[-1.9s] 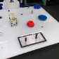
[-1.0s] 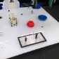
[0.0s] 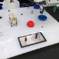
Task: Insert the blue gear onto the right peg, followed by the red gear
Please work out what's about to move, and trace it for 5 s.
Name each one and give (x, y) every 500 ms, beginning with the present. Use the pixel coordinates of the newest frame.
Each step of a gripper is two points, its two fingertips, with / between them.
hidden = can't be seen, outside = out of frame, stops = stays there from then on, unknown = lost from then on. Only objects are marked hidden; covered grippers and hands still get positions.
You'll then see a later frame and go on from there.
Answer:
blue gear: (43, 18) (43, 18) (43, 18) (43, 18) (43, 18) (44, 18) (45, 16) (46, 14) (46, 12) (46, 14) (45, 18)
robot gripper: (43, 13)/(54, 12) (39, 19)/(51, 17) (39, 20)/(51, 18) (39, 20)/(50, 18) (39, 19)/(50, 18) (40, 19)/(49, 18) (42, 17)/(49, 16) (42, 15)/(50, 13) (41, 14)/(51, 12) (40, 16)/(51, 13) (39, 20)/(50, 18)

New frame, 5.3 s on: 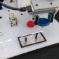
blue gear: (44, 22) (41, 28) (38, 32) (36, 34) (37, 34) (37, 34) (37, 34) (37, 33) (38, 33) (38, 33) (38, 34)
robot gripper: (38, 24)/(49, 22) (35, 30)/(47, 28) (32, 34)/(44, 32) (31, 36)/(42, 34) (31, 36)/(43, 34) (31, 36)/(43, 34) (31, 36)/(43, 34) (31, 36)/(43, 33) (32, 35)/(44, 33) (33, 36)/(44, 34) (32, 36)/(44, 34)

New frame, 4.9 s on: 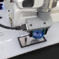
blue gear: (38, 34) (39, 33) (39, 32) (37, 35) (37, 38) stops
robot gripper: (32, 37)/(44, 34) (33, 36)/(44, 33) (33, 35)/(44, 33) (32, 38)/(43, 35) (31, 40)/(43, 38) (31, 36)/(45, 34) (31, 33)/(47, 30) (31, 27)/(46, 24) (28, 23)/(42, 21) (27, 24)/(40, 21) (26, 25)/(39, 23)

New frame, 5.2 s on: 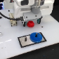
red gear: (31, 24) (31, 24) (33, 23) (34, 20) (36, 20) (38, 24) (39, 30) (39, 31) (39, 29) (39, 30) (37, 32)
robot gripper: (26, 26)/(38, 24) (27, 26)/(37, 24) (29, 25)/(37, 23) (31, 23)/(38, 21) (32, 22)/(40, 21) (34, 27)/(42, 25) (35, 33)/(43, 31) (35, 33)/(43, 31) (35, 32)/(43, 30) (34, 33)/(43, 31) (33, 35)/(41, 33)

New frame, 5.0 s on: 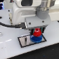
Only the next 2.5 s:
red gear: (37, 32) (37, 32) (38, 32) (39, 32) (38, 33) (37, 34)
robot gripper: (33, 35)/(41, 33) (33, 35)/(41, 33) (34, 35)/(42, 33) (34, 35)/(43, 33) (34, 35)/(42, 33) (33, 36)/(41, 34)

